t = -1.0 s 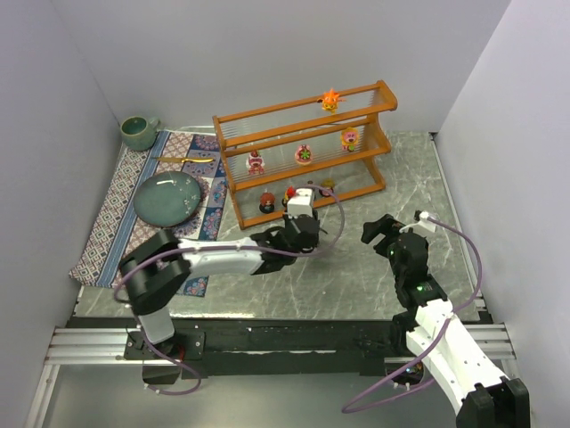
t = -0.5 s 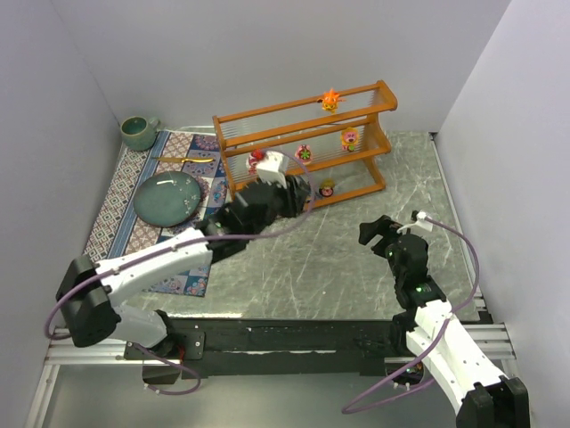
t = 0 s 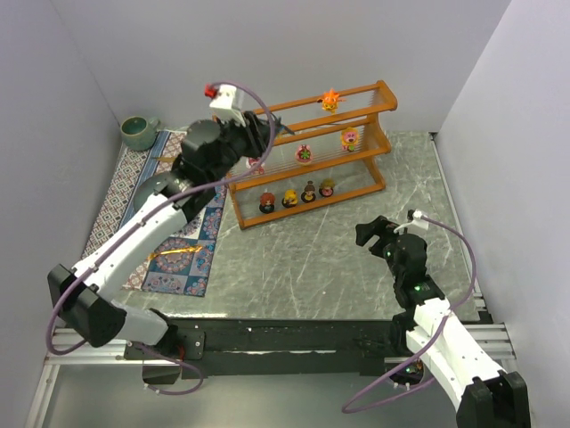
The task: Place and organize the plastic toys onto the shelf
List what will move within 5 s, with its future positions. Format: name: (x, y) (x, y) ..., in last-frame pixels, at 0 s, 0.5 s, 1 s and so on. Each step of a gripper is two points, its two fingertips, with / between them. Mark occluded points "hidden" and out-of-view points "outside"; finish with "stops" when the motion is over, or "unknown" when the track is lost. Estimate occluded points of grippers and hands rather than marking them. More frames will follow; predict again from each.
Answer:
yellow toy with dark winged dragon hood: (277, 128) (275, 116) stops
robot's left gripper: (266, 126)/(277, 128) (266, 112)/(276, 113) (266, 112)/(276, 113) (265, 112)/(275, 113) (264, 112)/(276, 114) (257, 114)/(280, 117) (227, 95)/(257, 97) (143, 180)/(177, 170) (135, 226)/(166, 215) (115, 229)/(145, 213) (114, 229)/(143, 212)
robot's right gripper: (358, 225)/(380, 233) (356, 226)/(378, 234) (355, 226)/(376, 234) (354, 225)/(376, 233) (354, 226)/(376, 233) (352, 227)/(374, 235) (353, 226)/(375, 233) (377, 218)/(402, 227) (410, 223)/(438, 234) stops

